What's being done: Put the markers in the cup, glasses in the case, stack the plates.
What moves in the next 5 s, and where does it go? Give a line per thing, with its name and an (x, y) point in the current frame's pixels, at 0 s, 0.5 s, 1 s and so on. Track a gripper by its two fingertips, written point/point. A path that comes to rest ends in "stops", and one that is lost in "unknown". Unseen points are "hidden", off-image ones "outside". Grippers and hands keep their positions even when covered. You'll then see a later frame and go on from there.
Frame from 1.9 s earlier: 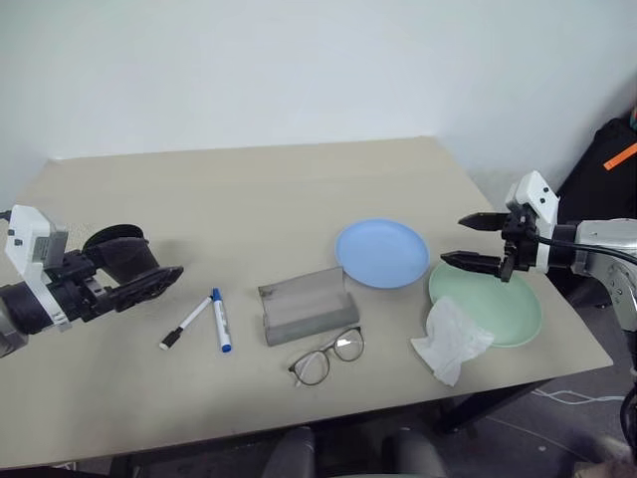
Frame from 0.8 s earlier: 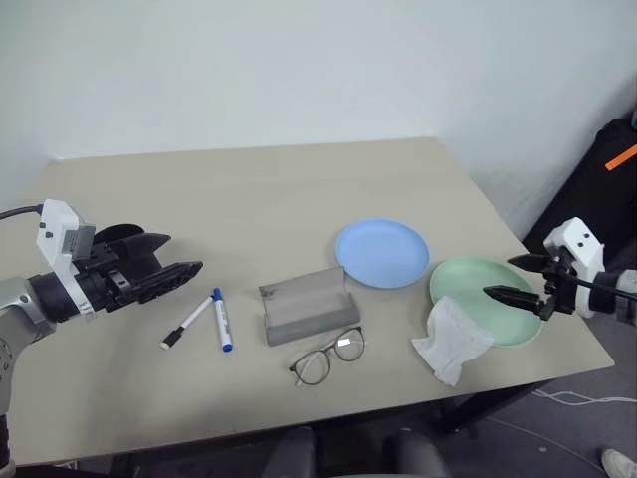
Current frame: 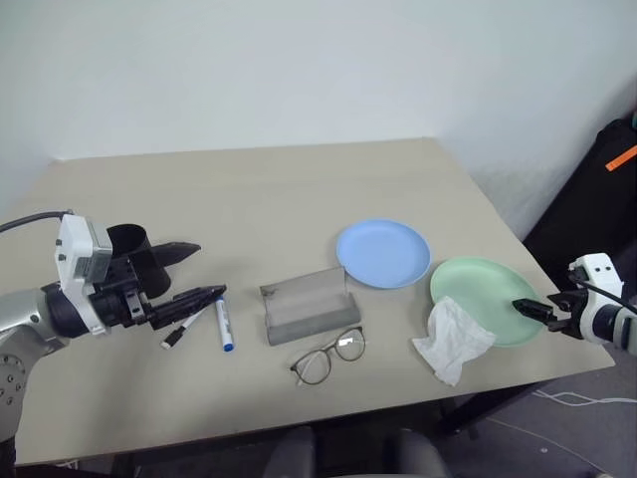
green plate: (487, 302) (486, 303) (490, 284) (468, 251) (418, 239) (386, 247) (381, 251) stops
left gripper: (201, 247)/(227, 288) (201, 257)/(226, 302) (199, 255)/(225, 300) (197, 253)/(224, 297) (196, 254)/(224, 297) (192, 255)/(221, 299) stops
right gripper: (546, 297)/(512, 303) (527, 306)/(523, 302) (536, 287)/(532, 282) (514, 259)/(511, 254) (459, 237)/(455, 231) (424, 239)/(419, 232) (426, 240)/(421, 233) (435, 255)/(427, 258) (433, 292)/(423, 312) (432, 323)/(422, 355) (435, 337)/(432, 342)

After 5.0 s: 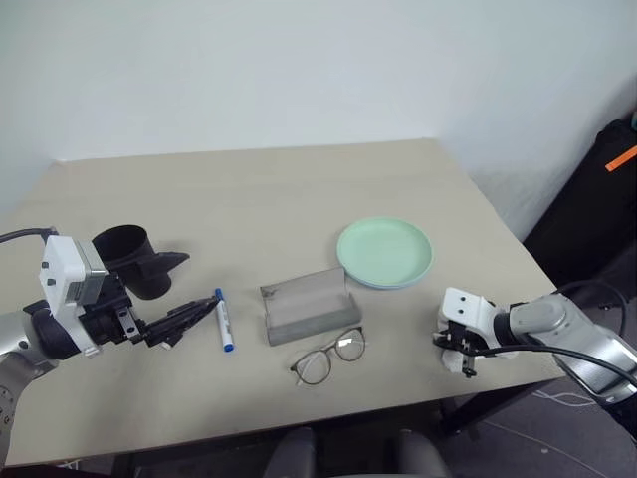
white tissue: (457, 342) (405, 240) (398, 248) stops
eyeglasses: (329, 356) (329, 356) (329, 356) (329, 356) (329, 356) (330, 356) (333, 357) (337, 358) (316, 300) (312, 306) (309, 326)
left gripper: (190, 256)/(219, 299) (190, 246)/(221, 290) (198, 249)/(229, 292) (250, 276)/(270, 321) (299, 320)/(310, 364) (323, 332)/(333, 373) (332, 340)/(339, 365) (340, 348)/(345, 358) (318, 292)/(323, 299) (314, 299)/(318, 306) (314, 306)/(320, 316)
right gripper: (435, 338)/(433, 342) (386, 232)/(382, 237) (383, 219)/(377, 234) (399, 239)/(398, 265) (402, 248)/(399, 291) (401, 253)/(398, 297) (399, 254)/(394, 297) (396, 255)/(391, 298) (392, 258)/(386, 301) (389, 258)/(383, 301) (388, 252)/(382, 296)

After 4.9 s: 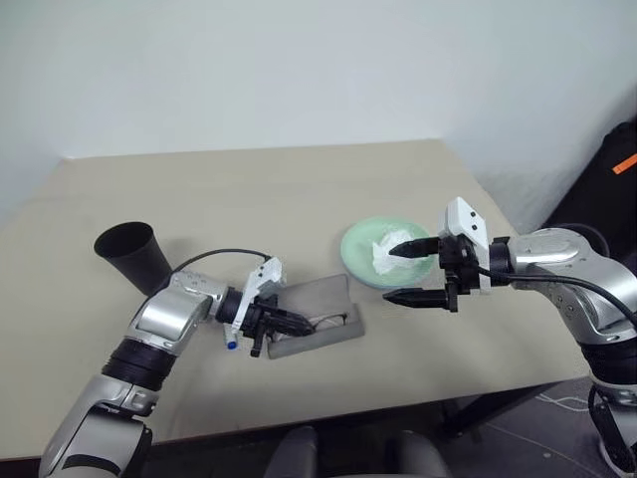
grey glasses case: (313, 317) (313, 317) (313, 319) (315, 328) stops
black-capped marker: hidden (192, 320) hidden hidden hidden (192, 320) (192, 320) (192, 320) (191, 320) (189, 321) (201, 299)
left gripper: (311, 323)/(315, 331) (323, 259)/(334, 277) (319, 265)/(325, 275) (317, 309)/(320, 312) (290, 302)/(294, 306) (255, 278)/(260, 282) (212, 297)/(219, 300) (182, 291)/(215, 311) (190, 303)/(214, 317) (194, 313)/(207, 321) (204, 295)/(209, 298)
right gripper: (388, 252)/(382, 296) (386, 252)/(380, 297) (383, 248)/(377, 293) (381, 246)/(376, 291) (381, 245)/(376, 290) (380, 243)/(375, 290) stops

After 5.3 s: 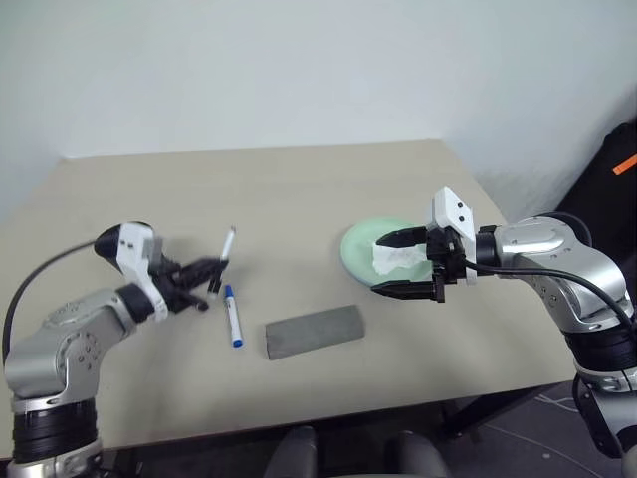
black-capped marker: (221, 263) (172, 166) (87, 173) (98, 201) hidden hidden hidden hidden hidden hidden hidden
left gripper: (221, 260)/(228, 263) (169, 164)/(178, 164) (83, 171)/(93, 170) (90, 198)/(101, 196) (114, 190)/(151, 193) (146, 185)/(198, 189) (197, 204)/(240, 193) (197, 213)/(245, 204) (203, 260)/(248, 254) (209, 302)/(251, 297) (212, 312)/(251, 308)

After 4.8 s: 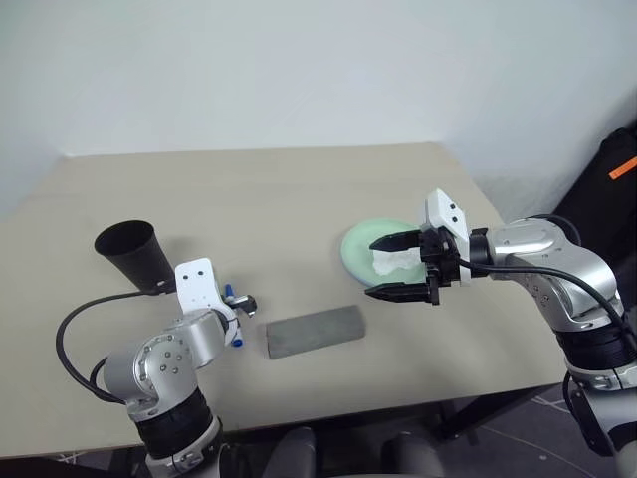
blue-capped marker: (233, 316) (233, 316) (219, 320) (218, 320) (250, 238) (195, 165) (131, 163) (124, 186) hidden hidden (145, 262)
left gripper: (212, 314)/(253, 310) (213, 310)/(249, 306) (212, 318)/(227, 316) (214, 319)/(223, 318) (244, 232)/(255, 231) (189, 158)/(200, 157) (125, 154)/(135, 154) (119, 176)/(129, 175) (113, 190)/(142, 188) (104, 201)/(166, 199) (156, 252)/(195, 285)
right gripper: (369, 247)/(364, 292) (367, 245)/(361, 291) (365, 244)/(359, 291) (363, 244)/(357, 291) (361, 245)/(356, 291) (359, 245)/(354, 292) (357, 245)/(353, 292) (357, 245)/(352, 292) (357, 244)/(351, 290) (357, 244)/(351, 290) (385, 242)/(378, 284)

